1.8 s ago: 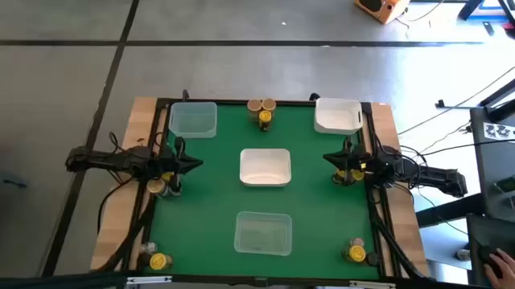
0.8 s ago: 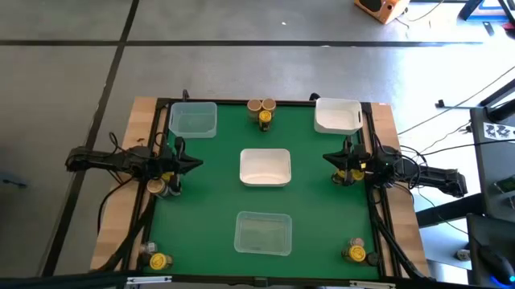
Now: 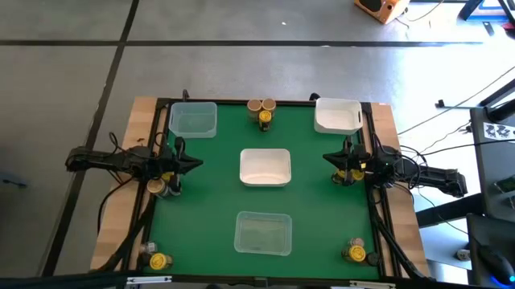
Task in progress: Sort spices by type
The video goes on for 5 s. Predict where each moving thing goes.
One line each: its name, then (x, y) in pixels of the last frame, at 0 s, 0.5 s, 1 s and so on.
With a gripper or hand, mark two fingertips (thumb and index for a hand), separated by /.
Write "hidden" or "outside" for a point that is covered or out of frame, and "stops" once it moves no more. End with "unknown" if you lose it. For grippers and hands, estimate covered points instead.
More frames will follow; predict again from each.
robot's left gripper: (203, 163)/(203, 163) (203, 162)/(203, 163) (203, 163)/(203, 163) (203, 163)/(203, 163) (203, 163)/(203, 163) (202, 162)/(202, 162) (196, 153)/(196, 153) (200, 149)/(200, 149) (193, 150)/(193, 150) (185, 147)/(187, 155) (180, 156)/(184, 170)
robot's right gripper: (323, 156)/(323, 156) (323, 156)/(323, 156) (323, 156)/(323, 156) (323, 156)/(323, 156) (323, 156)/(323, 156) (323, 155)/(323, 155) (324, 150)/(324, 150) (331, 141)/(331, 141) stops

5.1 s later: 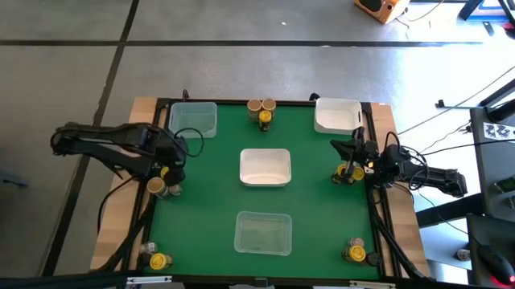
robot's left gripper: (177, 158)/(182, 171) (164, 160)/(173, 172) (164, 162)/(173, 173) (164, 164)/(173, 175) (163, 162)/(174, 176) (165, 162)/(177, 178) (167, 166)/(178, 182) (165, 171)/(173, 186) (165, 172)/(170, 182) (177, 153)/(183, 164) (180, 124)/(186, 134)

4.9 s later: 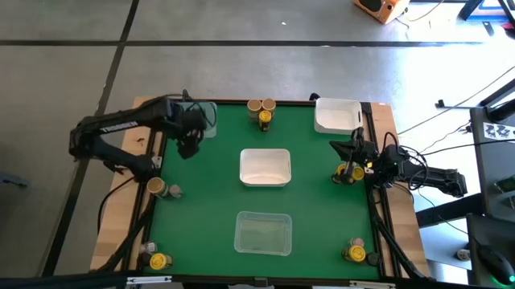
hand on the left: outside outside (160, 287)/(152, 279) (163, 284)/(157, 272) (164, 278)/(157, 267) outside outside outside outside outside outside
robot's left gripper: (180, 128)/(186, 138) (188, 111)/(193, 122) (196, 105)/(199, 115) (199, 103)/(202, 114) (201, 101)/(204, 112) (201, 104)/(204, 115) (197, 100)/(200, 114) (204, 106)/(209, 120) (207, 125)/(212, 140) (205, 149)/(207, 166) (188, 155)/(192, 172)

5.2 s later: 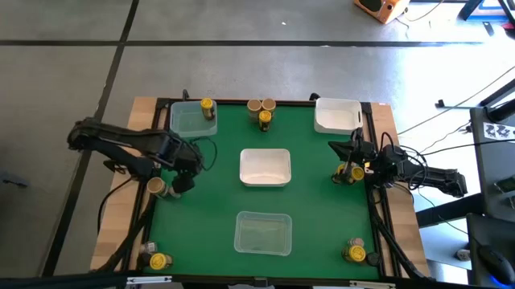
robot's left gripper: (182, 160)/(186, 176) (177, 174)/(180, 190) (174, 181)/(177, 196) (171, 182)/(174, 197) (175, 185)/(176, 194) (186, 183)/(187, 192) (210, 160)/(211, 170) (231, 156)/(231, 166) (250, 156)/(249, 165) (253, 159)/(251, 168) (253, 159)/(250, 170)

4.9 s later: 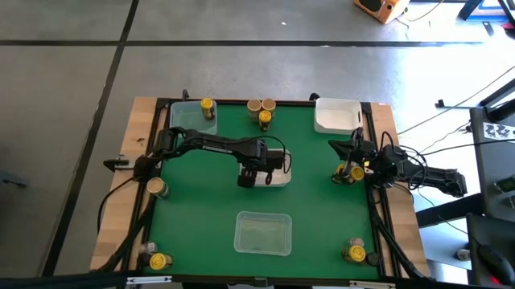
robot's left gripper: (253, 160)/(250, 170) (249, 158)/(246, 171) (245, 148)/(243, 162) (229, 140)/(231, 154) (221, 128)/(223, 144) (214, 117)/(218, 132) (214, 121)/(218, 136) stops
robot's right gripper: (328, 142)/(328, 142) (328, 142)/(328, 142) (329, 140)/(329, 140) (331, 137)/(331, 137) (327, 131)/(327, 131) (297, 120)/(297, 120) (271, 113)/(277, 106) (262, 116)/(274, 102) (263, 116)/(275, 105) (260, 117)/(272, 107) (258, 117)/(270, 107)

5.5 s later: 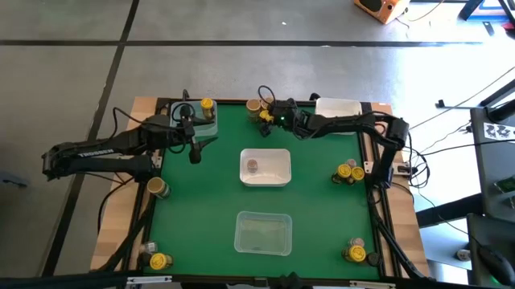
yellow-lidded spice jar: (265, 121) (265, 121) (265, 121) (264, 121) (260, 123) (247, 130) (229, 143) (223, 151) (224, 156) stops
robot's right gripper: (259, 116)/(271, 105) (263, 128)/(274, 117) (259, 126)/(271, 117) (257, 122)/(270, 113) (258, 122)/(265, 116) (240, 131)/(246, 122) (219, 143)/(223, 134) (219, 155)/(222, 145) (220, 159)/(223, 150) (219, 162)/(223, 150) (232, 158)/(235, 141)

